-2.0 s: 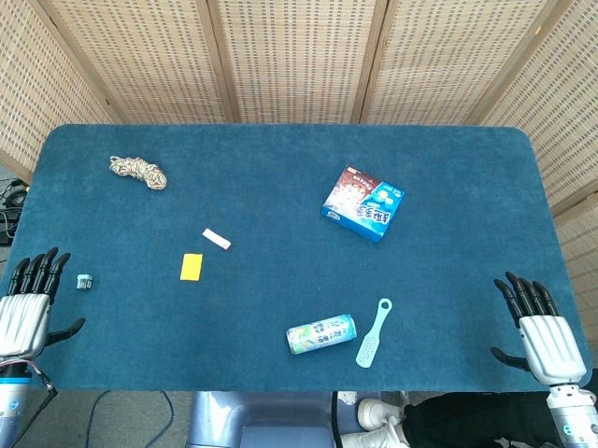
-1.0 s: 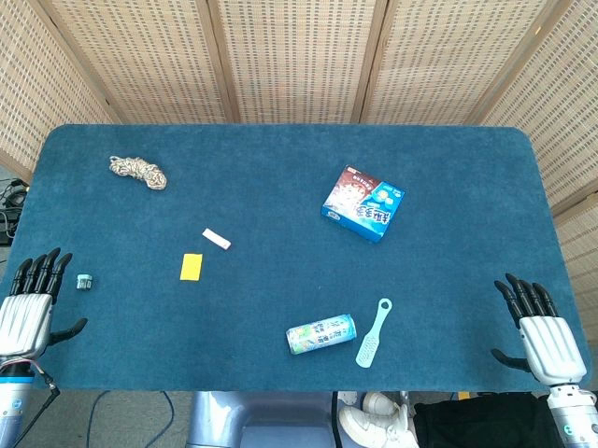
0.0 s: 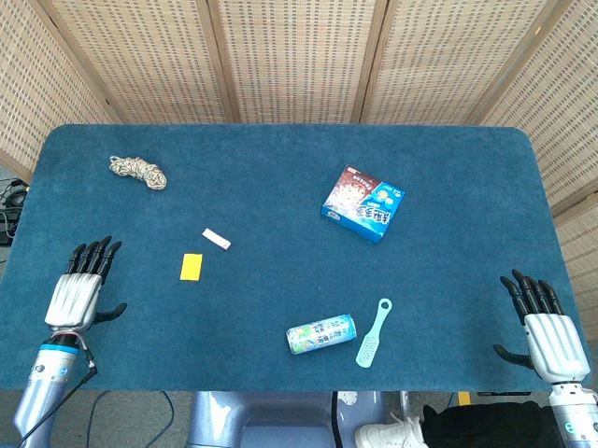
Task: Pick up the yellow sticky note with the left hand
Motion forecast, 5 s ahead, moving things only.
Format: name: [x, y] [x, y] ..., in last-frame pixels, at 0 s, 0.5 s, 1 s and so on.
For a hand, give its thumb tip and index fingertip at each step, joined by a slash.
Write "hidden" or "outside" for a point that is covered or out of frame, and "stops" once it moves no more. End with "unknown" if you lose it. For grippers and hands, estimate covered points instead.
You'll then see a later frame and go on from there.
left robot hand: [126, 304]/[121, 243] [158, 287]/[162, 233] [178, 287]/[186, 236] [183, 284]/[191, 234] [185, 278]/[193, 232] [186, 266]/[196, 228] [184, 272]/[192, 231] [185, 280]/[190, 249] [184, 282]/[187, 259] stops

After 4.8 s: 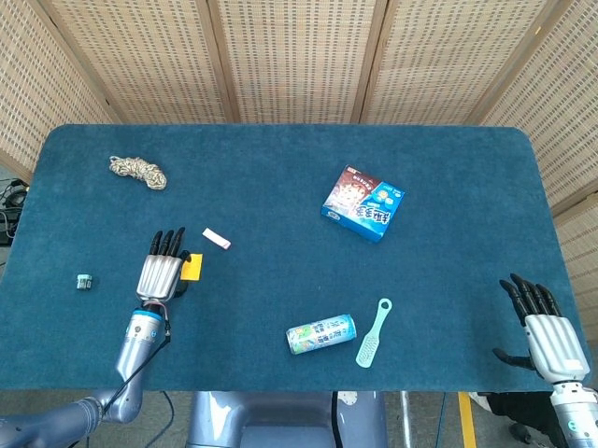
left robot hand: [187, 282]/[190, 261] [188, 279]/[191, 261] [188, 278]/[190, 264] [188, 277]/[191, 265] [188, 275]/[192, 265] [188, 274]/[191, 268] [188, 274]/[188, 272] [186, 274]/[186, 271] [186, 272]/[186, 268] [185, 266]/[185, 262] [187, 254]/[188, 251]

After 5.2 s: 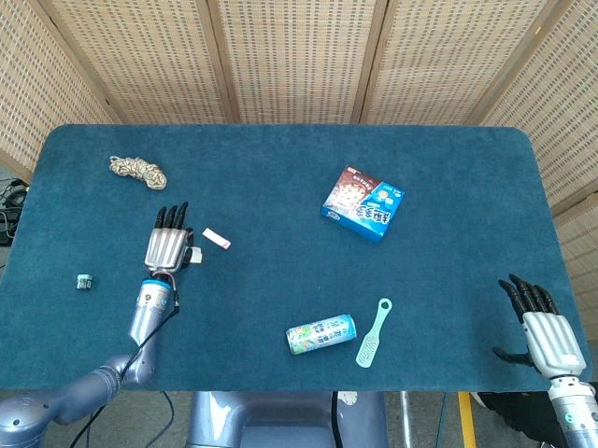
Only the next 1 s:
yellow sticky note: [193, 255] [212, 231] [228, 243]
left robot hand: [190, 249]/[191, 245] [203, 234]/[203, 231] [216, 244]/[215, 240]

